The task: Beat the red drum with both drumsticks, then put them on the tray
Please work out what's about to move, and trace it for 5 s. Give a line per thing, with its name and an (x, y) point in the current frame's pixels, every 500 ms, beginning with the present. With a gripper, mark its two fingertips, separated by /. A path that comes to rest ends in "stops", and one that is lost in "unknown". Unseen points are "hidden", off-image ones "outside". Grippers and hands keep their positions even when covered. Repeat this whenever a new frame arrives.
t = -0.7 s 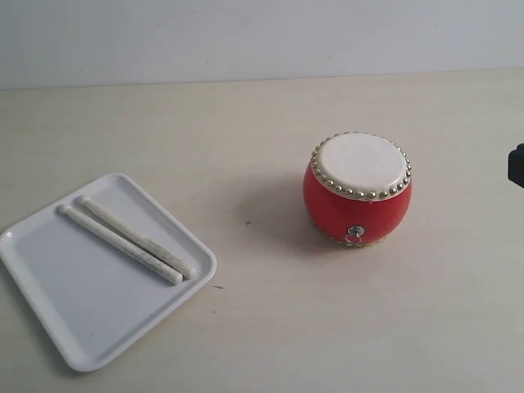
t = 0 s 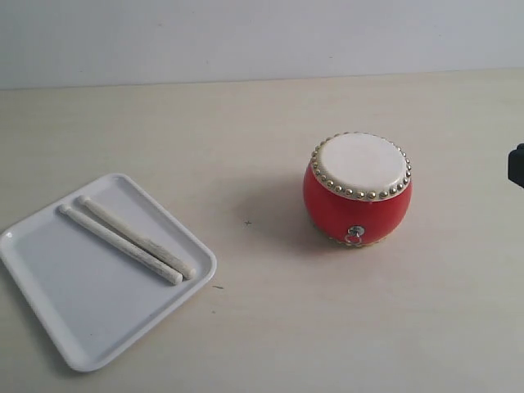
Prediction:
robot's right gripper: (509, 165)/(509, 164) (509, 165)/(509, 164) (509, 165)/(509, 164) (509, 165)/(509, 164) (509, 165)/(509, 164) (509, 165)/(509, 164) outside outside outside outside outside

